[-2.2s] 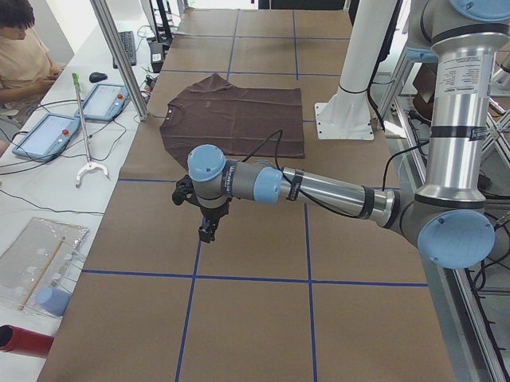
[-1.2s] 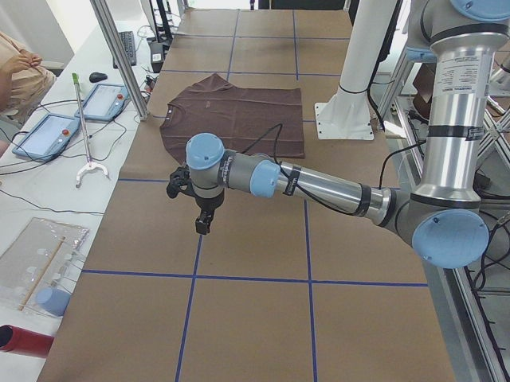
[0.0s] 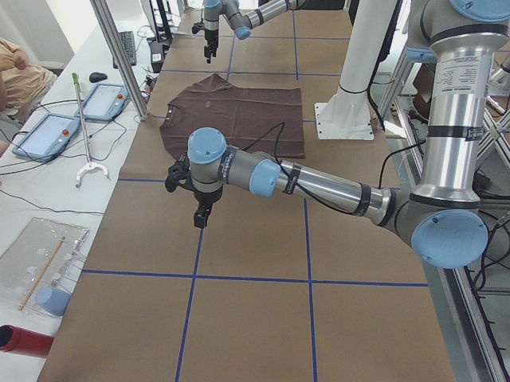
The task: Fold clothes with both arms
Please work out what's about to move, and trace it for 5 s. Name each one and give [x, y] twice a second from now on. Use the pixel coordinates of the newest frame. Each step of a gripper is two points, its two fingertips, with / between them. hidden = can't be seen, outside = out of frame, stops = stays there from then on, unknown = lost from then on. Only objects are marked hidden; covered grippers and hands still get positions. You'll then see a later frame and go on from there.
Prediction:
robot's left gripper: [203, 224]/[213, 200] [202, 225]/[213, 200] [202, 225]/[213, 200] [202, 226]/[213, 201] [203, 225]/[214, 201] [203, 223]/[214, 199] [202, 210]/[213, 187] [195, 178]/[203, 158] [187, 173]/[193, 156] [182, 179]/[187, 165] [190, 177]/[193, 166]
robot's right gripper: [211, 63]/[216, 57] [212, 73]/[217, 67] [215, 76]/[219, 71] [217, 76]/[217, 75] [212, 81]/[212, 81] [206, 95]/[206, 95] [202, 91]/[205, 86] [229, 68]/[233, 64] [238, 55]/[241, 51] stops

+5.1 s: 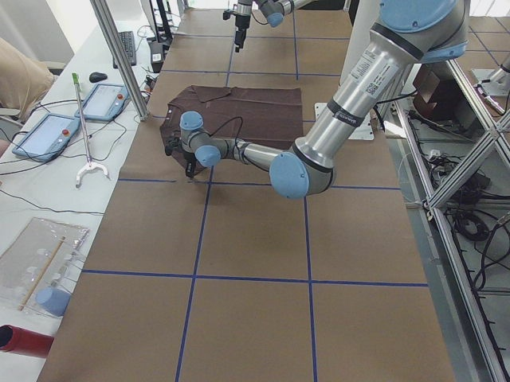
robot's left gripper: [191, 177]/[194, 166] [192, 174]/[194, 169] [188, 160]/[188, 159] [189, 137]/[189, 137] [201, 131]/[201, 131] [204, 128]/[204, 127] [207, 127]/[207, 121] [224, 135]/[224, 120] [228, 139]/[228, 124] [230, 137]/[230, 121] [231, 135]/[230, 119]
robot's right gripper: [238, 53]/[242, 49] [238, 53]/[242, 50] [238, 54]/[242, 50] [238, 55]/[242, 51] [238, 57]/[242, 52] [237, 59]/[240, 55] [237, 62]/[241, 59] [261, 82]/[268, 78] [286, 87]/[294, 81] [295, 89]/[302, 84] [298, 93]/[305, 86]

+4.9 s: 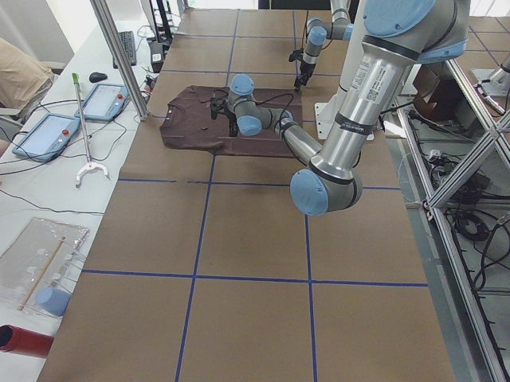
robot's left gripper: [231, 135]/[230, 119] [231, 135]/[230, 119] [239, 134]/[237, 118] [275, 141]/[272, 126] [296, 152]/[291, 139] [299, 158]/[294, 146] [302, 159]/[297, 148] [302, 158]/[299, 151] [301, 152]/[301, 152] [305, 139]/[305, 138] [303, 124]/[303, 124]
robot's right gripper: [297, 92]/[305, 86] [299, 93]/[304, 89] [302, 90]/[302, 90] [300, 87]/[300, 87] [299, 87]/[299, 87] [299, 87]/[299, 87] [299, 86]/[299, 86] [299, 86]/[299, 86] [299, 86]/[299, 86] [300, 81]/[300, 81] [292, 69]/[292, 69]

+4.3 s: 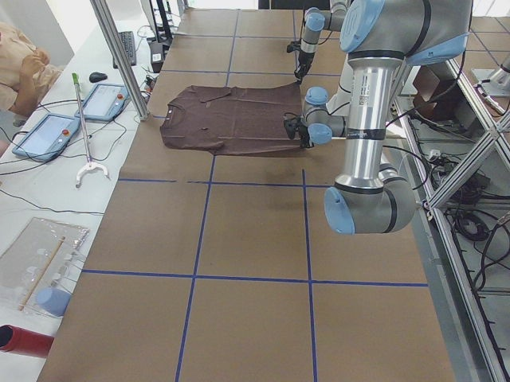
dark brown T-shirt: [233, 119] [229, 120] [226, 121] [220, 121] [214, 122] [210, 122] [207, 122] stops
robot's left gripper: [302, 146]/[302, 146] [307, 130]/[307, 130] [281, 121]/[281, 121] [237, 124]/[237, 124] [202, 135]/[202, 135] [190, 144]/[190, 143] [186, 143]/[186, 143] [180, 142]/[179, 141] [178, 141]/[177, 137] stops
robot's right gripper: [299, 85]/[300, 85] [300, 74]/[300, 74] [274, 70]/[274, 70] [239, 73]/[239, 73] [214, 77]/[214, 77] [204, 79]/[204, 79] [201, 78]/[201, 78] [200, 79]/[200, 79] [198, 80]/[202, 78] [219, 82]/[226, 79] [238, 86]/[245, 83]

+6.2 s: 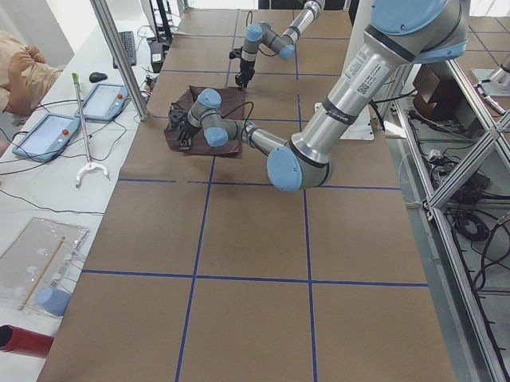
dark brown T-shirt: [206, 122] [206, 122] [228, 116] [253, 109] [273, 103] [273, 103] [273, 103] [273, 103] [273, 103] [273, 103] [268, 106]
robot's left gripper: [180, 146]/[179, 140] [180, 146]/[179, 140] [182, 145]/[181, 139] [189, 138]/[189, 133] [223, 132]/[221, 123] [253, 142]/[250, 130] [259, 144]/[256, 133] [260, 141]/[258, 136] [265, 142]/[263, 135] stops
robot's right gripper: [241, 91]/[245, 88] [243, 89]/[244, 89] [279, 74]/[280, 74] [314, 74]/[314, 74] [314, 74]/[318, 69] [295, 67]/[303, 62] [287, 66]/[296, 62] [287, 67]/[295, 63] [286, 67]/[295, 63] [285, 68]/[294, 64] [282, 69]/[291, 65]

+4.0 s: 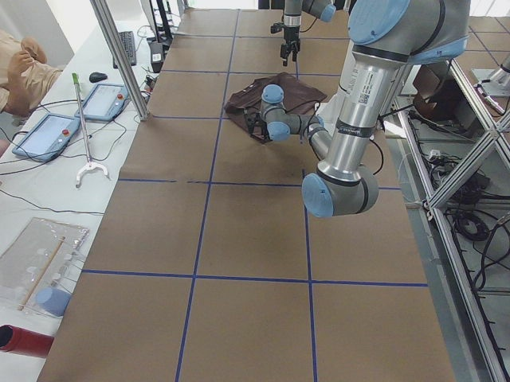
dark brown T-shirt: [273, 103] [273, 103] [269, 106] [256, 113] [242, 120] [233, 125] stops
robot's left gripper: [265, 142]/[263, 135] [266, 139]/[266, 138] [264, 138]/[264, 138] [233, 138]/[233, 137] [190, 133]/[190, 132] [188, 136]/[188, 128] [195, 140]/[194, 132] [196, 139]/[195, 131] [197, 137]/[196, 130] stops
robot's right gripper: [286, 67]/[295, 63] [285, 68]/[294, 64] [283, 69]/[291, 65] [277, 67]/[286, 64] [273, 65]/[282, 62] [265, 69]/[275, 66] [246, 88]/[255, 84] [217, 98]/[226, 90] [199, 102]/[206, 95] [194, 106]/[201, 99] [195, 108]/[200, 103]

